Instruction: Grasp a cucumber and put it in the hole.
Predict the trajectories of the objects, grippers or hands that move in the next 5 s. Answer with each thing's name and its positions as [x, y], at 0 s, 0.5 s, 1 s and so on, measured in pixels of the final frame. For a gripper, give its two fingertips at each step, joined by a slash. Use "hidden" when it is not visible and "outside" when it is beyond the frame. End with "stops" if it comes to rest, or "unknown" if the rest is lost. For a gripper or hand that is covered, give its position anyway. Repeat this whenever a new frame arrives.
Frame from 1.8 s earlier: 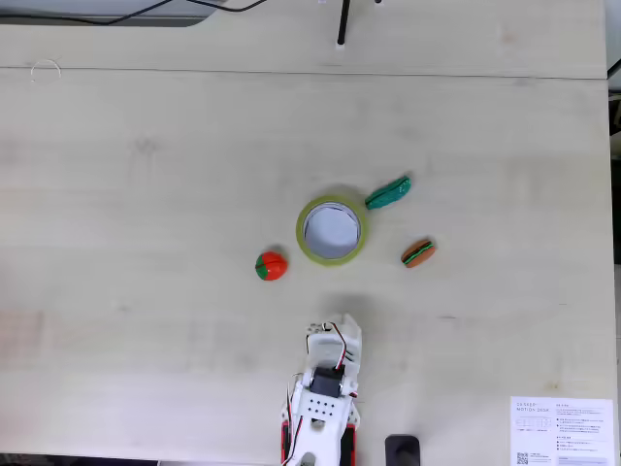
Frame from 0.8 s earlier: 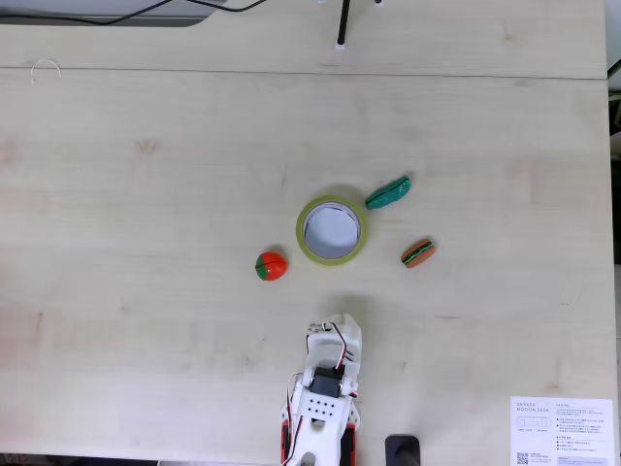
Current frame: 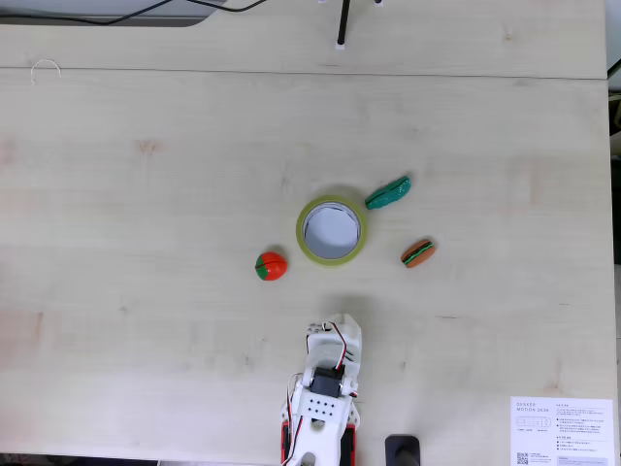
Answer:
gripper: [347, 321]/[347, 321] [347, 321]/[347, 321] [349, 316]/[346, 316] [351, 306]/[346, 305] [355, 292]/[350, 290] [373, 246]/[360, 239] [403, 213]/[383, 189] [406, 223]/[387, 189] [402, 214]/[381, 180] [398, 212]/[376, 181] [399, 210]/[384, 190]

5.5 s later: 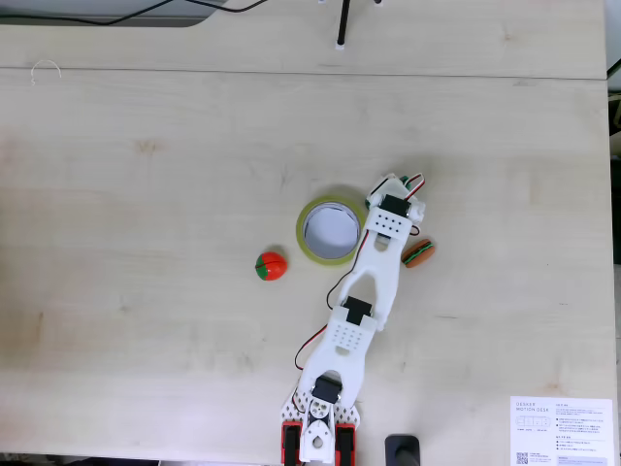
green toy cucumber: [388, 192] [391, 195] [393, 197] hidden hidden [389, 243] hidden hidden hidden hidden hidden
gripper: [400, 207]/[389, 193] [400, 208]/[393, 199] [400, 207]/[394, 199] [405, 196]/[399, 188] [405, 198]/[398, 189] [399, 224]/[382, 211] [392, 250]/[370, 240] [400, 245]/[376, 233] [403, 239]/[386, 231] [400, 245]/[384, 237] [400, 247]/[384, 240]

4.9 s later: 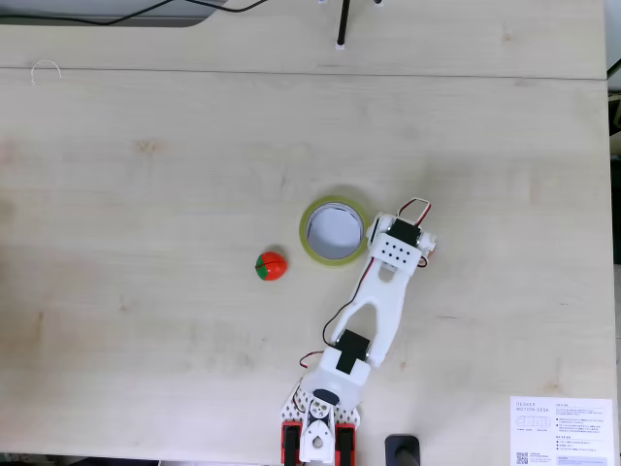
green toy cucumber: hidden [391, 248] [390, 247] [390, 247] [391, 239] [362, 230] [317, 222] hidden hidden [331, 235] [331, 235]
gripper: [400, 247]/[384, 239] [397, 253]/[381, 245] [394, 255]/[384, 250] [394, 254]/[387, 251] [403, 241]/[396, 238] [366, 228]/[359, 226] [326, 222]/[319, 222] [345, 220]/[322, 218] [344, 217]/[313, 215] [346, 257]/[320, 254] [350, 294]/[336, 292]

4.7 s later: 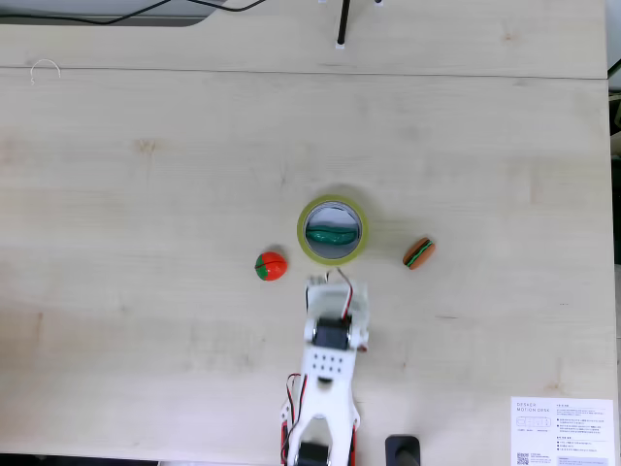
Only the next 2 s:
gripper: [347, 277]/[326, 274] [349, 299]/[337, 297] [351, 300]/[337, 296] [349, 309]/[337, 305] [346, 321]/[344, 321]

